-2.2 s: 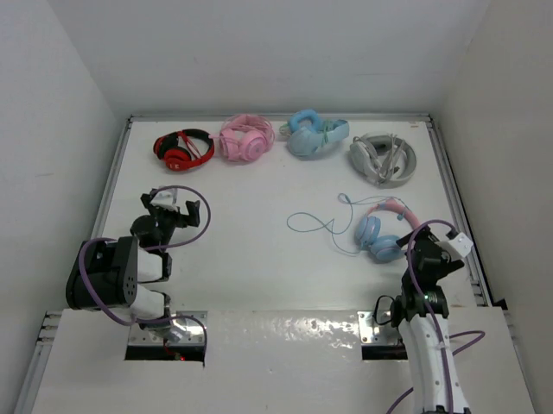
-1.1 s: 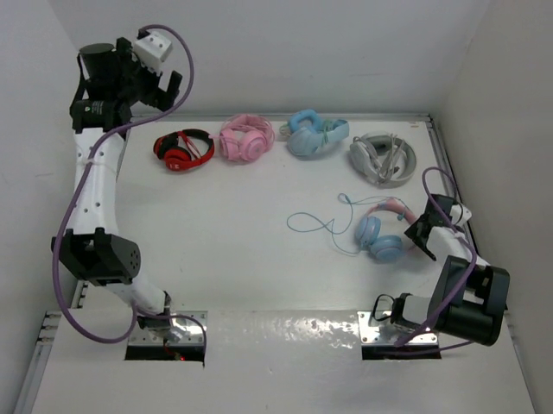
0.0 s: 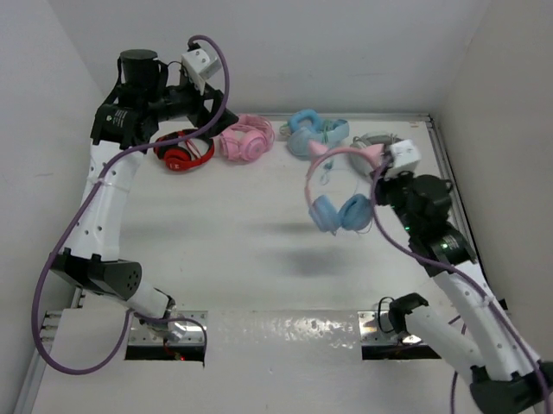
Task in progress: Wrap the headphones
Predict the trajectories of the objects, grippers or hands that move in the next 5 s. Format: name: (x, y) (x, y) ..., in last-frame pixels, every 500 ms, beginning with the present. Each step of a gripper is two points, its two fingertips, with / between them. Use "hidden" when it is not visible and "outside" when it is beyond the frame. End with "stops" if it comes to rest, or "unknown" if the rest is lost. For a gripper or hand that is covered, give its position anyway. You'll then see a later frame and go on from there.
pink and blue cat-ear headphones with cable: (342, 188) (309, 199) (289, 200) (272, 200) (259, 177) (238, 130) (240, 96) (246, 82) (231, 82) (221, 114) (226, 150)
robot's left gripper: (219, 95)/(237, 117) (252, 133)/(266, 155) (268, 156)/(279, 177) (258, 157)/(268, 173) (251, 158)/(255, 162) (207, 123)/(214, 122) (203, 98)/(210, 97) (215, 81)/(221, 80) (195, 84)/(200, 82) (195, 123)/(199, 120) (213, 163)/(219, 163)
robot's right gripper: (372, 172)/(375, 171) (327, 179)/(329, 177) (297, 179)/(299, 177) (292, 173)/(294, 171) (275, 175)/(304, 150) (287, 154)/(291, 150) (283, 186)/(311, 164) (269, 169)/(298, 157) (286, 189)/(287, 189) (198, 229)/(199, 227) (223, 207)/(224, 206)

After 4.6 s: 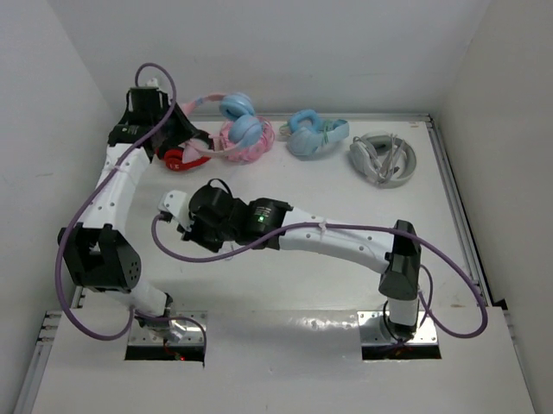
pink and blue cat-ear headphones with cable: (220, 126) (229, 159) (241, 175) (253, 190) (255, 178) (244, 146) (234, 129) (239, 147) (243, 165) (243, 176) (256, 186)
robot's left gripper: (195, 134)/(200, 131) (210, 158)/(216, 159) (219, 156)/(224, 159) (242, 167)/(246, 172) (243, 162)/(247, 166) (209, 138)/(215, 137) (208, 130)/(213, 128) (209, 153)/(215, 152) (227, 161)/(232, 162) (214, 150)/(219, 153) (238, 167)/(243, 171)
robot's right gripper: (196, 237)/(197, 236) (237, 195)/(238, 194) (285, 166)/(285, 165) (312, 138)/(313, 137) (305, 126)/(306, 126) (316, 167)/(317, 166) (281, 193)/(282, 192) (210, 168)/(211, 167) (240, 153)/(241, 152) (259, 172)/(260, 171) (305, 159)/(306, 158)

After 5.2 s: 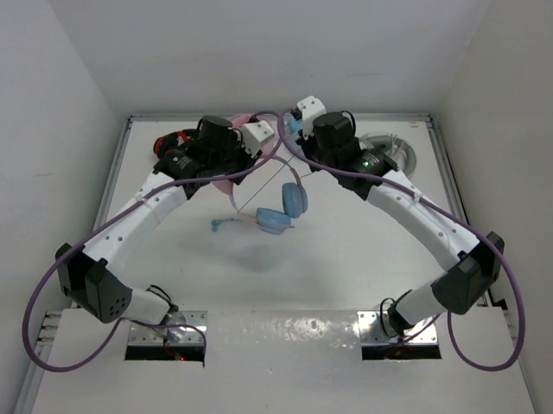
pink and blue cat-ear headphones with cable: (264, 190) (268, 188) (276, 168) (277, 146) (265, 106) (233, 75) (222, 75) (206, 90) (203, 112) (206, 126) (232, 157)
robot's left gripper: (249, 165)/(253, 169) (255, 168)/(258, 172) (264, 146)/(268, 150) (260, 122)/(264, 125) (239, 89)/(244, 91) (211, 75)/(215, 74) (199, 83)/(203, 81) (173, 91)/(178, 89) (167, 105)/(173, 105) (178, 114)/(183, 115) (205, 139)/(210, 141)
robot's right gripper: (310, 150)/(311, 150) (310, 149)/(311, 149) (282, 165)/(295, 157) (266, 169)/(282, 164) (271, 180)/(274, 179) (265, 195)/(265, 194) (216, 232)/(216, 231) (206, 258)/(207, 256) (216, 233)/(217, 232) (250, 184)/(251, 183) (246, 147)/(247, 146)

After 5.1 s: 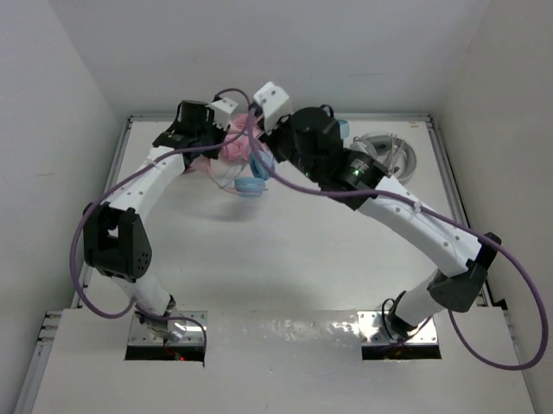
pink and blue cat-ear headphones with cable: (238, 164) (249, 171) (260, 177) (267, 179) (275, 173) (287, 161) (289, 150) (282, 132) (275, 114) (263, 128) (254, 154)
robot's left gripper: (215, 144)/(219, 147) (245, 152)/(249, 156) (250, 152)/(253, 156) (255, 157)/(259, 161) (267, 150)/(270, 154) (280, 133)/(283, 137) (284, 130)/(287, 133) (266, 111)/(269, 112) (262, 108)/(264, 107) (234, 116)/(239, 114) (221, 149)/(226, 151)
robot's right gripper: (266, 128)/(267, 128) (329, 111)/(330, 110) (335, 130)/(336, 129) (333, 116)/(335, 116) (322, 126)/(323, 125) (279, 152)/(281, 151) (282, 156)/(283, 155) (297, 155)/(298, 155) (257, 177)/(258, 177) (220, 187)/(221, 186) (231, 192)/(232, 191)

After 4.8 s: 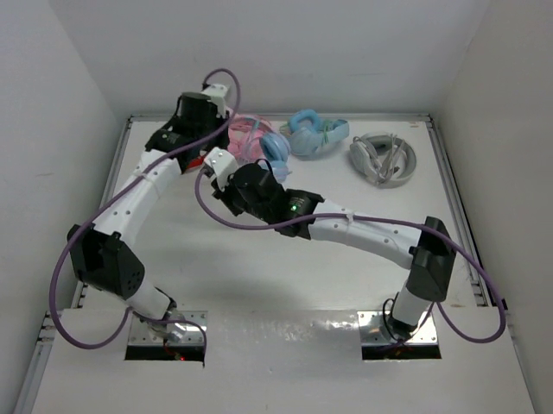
pink and blue cat-ear headphones with cable: (253, 151) (254, 161) (254, 167) (253, 169) (252, 171) (247, 176) (250, 179) (256, 185) (225, 181) (173, 195) (161, 209)
robot's left gripper: (222, 138)/(227, 140) (223, 144)/(226, 146) (235, 150)/(238, 152) (234, 151)/(237, 153) (232, 149)/(235, 151) (226, 157)/(229, 159) (225, 161)/(229, 163) (237, 168)/(240, 170) (218, 172)/(221, 174) (137, 201)/(140, 201) (133, 214)/(136, 213)
robot's right gripper: (218, 192)/(219, 191) (251, 185)/(252, 184) (248, 173)/(249, 172) (239, 174)/(240, 173) (249, 173)/(250, 172) (261, 182)/(267, 170) (263, 181)/(280, 155) (277, 145)/(302, 132) (272, 188)/(298, 176) (283, 197)/(310, 185) (285, 198)/(311, 184)

